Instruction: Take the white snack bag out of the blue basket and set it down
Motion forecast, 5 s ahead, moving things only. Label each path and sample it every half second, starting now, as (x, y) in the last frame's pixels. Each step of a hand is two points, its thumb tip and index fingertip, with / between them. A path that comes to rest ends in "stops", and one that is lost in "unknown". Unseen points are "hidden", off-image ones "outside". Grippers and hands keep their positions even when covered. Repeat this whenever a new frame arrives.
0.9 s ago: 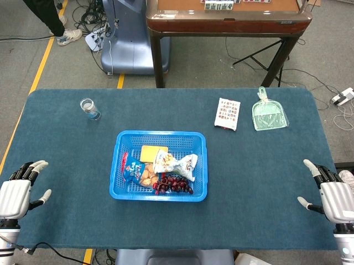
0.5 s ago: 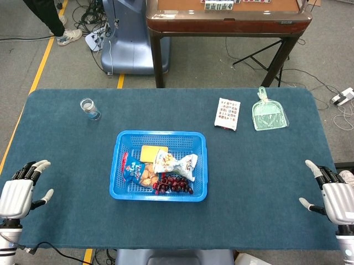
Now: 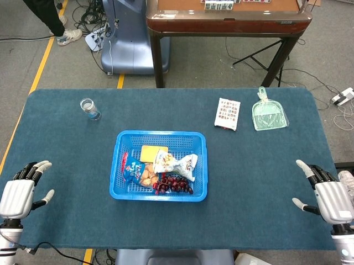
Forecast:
white snack bag: (175, 165) (175, 165) (175, 165) (175, 165) (175, 165) (175, 166) (183, 153) (215, 139) (227, 143) (223, 148) (223, 148)
left robot hand: (53, 190)/(51, 164) (50, 191)/(48, 164) (48, 192)/(46, 165) (44, 193)/(42, 166) (41, 195)/(37, 168) (39, 196)/(35, 169) (40, 194)/(36, 167) (44, 193)/(41, 165) (47, 192)/(44, 165) (47, 191)/(45, 164) (49, 192)/(47, 165)
right robot hand: (294, 199)/(297, 161) (251, 188)/(240, 152) (213, 179)/(193, 147) (186, 175)/(164, 148) (176, 175)/(155, 150) (173, 172)/(158, 154) (182, 156)/(173, 139) (215, 141)/(209, 121) (233, 141)/(227, 121) (238, 148)/(232, 119) (268, 163)/(268, 127)

